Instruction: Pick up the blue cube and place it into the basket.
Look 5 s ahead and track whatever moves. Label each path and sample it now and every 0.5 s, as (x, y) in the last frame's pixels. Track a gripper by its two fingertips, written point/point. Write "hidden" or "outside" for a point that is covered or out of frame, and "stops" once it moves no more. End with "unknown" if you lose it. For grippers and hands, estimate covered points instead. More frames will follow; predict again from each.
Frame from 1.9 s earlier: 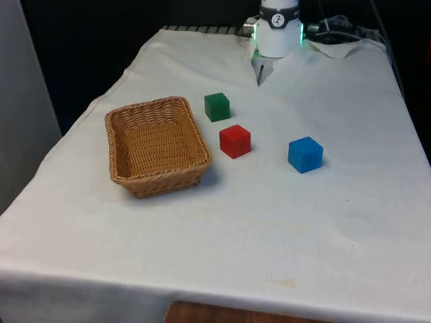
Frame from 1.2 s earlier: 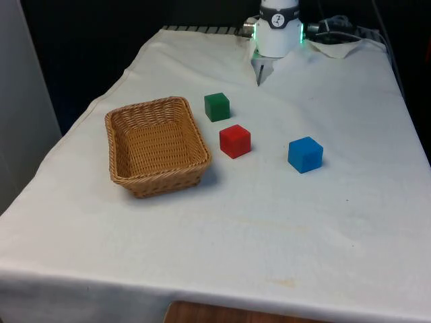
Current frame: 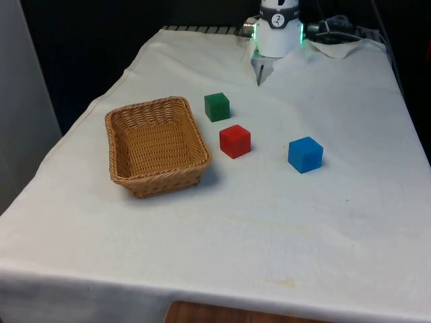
black robot gripper: (280, 3)/(336, 8) (279, 7)/(335, 15) (279, 16)/(330, 28) (278, 25)/(326, 40) (280, 39)/(325, 55) (284, 55)/(326, 72) (289, 67)/(329, 84) (294, 82)/(331, 100) (298, 95)/(332, 115) (301, 109)/(333, 129) (304, 122)/(334, 143)

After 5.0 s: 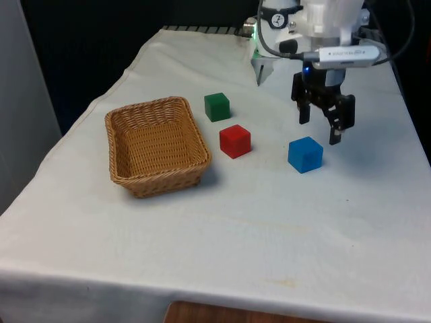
blue cube: (305, 155) (305, 155) (305, 155) (306, 156) (306, 147) (306, 123) (306, 97) (289, 81) (258, 81) (226, 82) (198, 82)
black robot gripper: (304, 122)/(334, 143) (302, 138)/(331, 159) (300, 143)/(329, 166) (302, 145)/(324, 165) (304, 137)/(322, 156) (304, 112)/(324, 132) (304, 85)/(324, 106) (287, 69)/(307, 91) (257, 69)/(275, 91) (226, 69)/(243, 92) (197, 69)/(214, 93)

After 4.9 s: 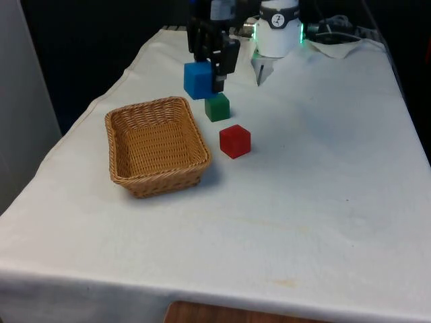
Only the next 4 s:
blue cube: (201, 80) (182, 90) (163, 100) (149, 110) (143, 118) (145, 129) (147, 136) (147, 139) (148, 142)
black robot gripper: (201, 67)/(218, 91) (182, 78)/(198, 100) (162, 89)/(178, 110) (148, 100)/(163, 119) (143, 108)/(157, 128) (145, 119)/(159, 138) (145, 119)/(161, 138) (143, 109)/(163, 128) (141, 99)/(165, 119)

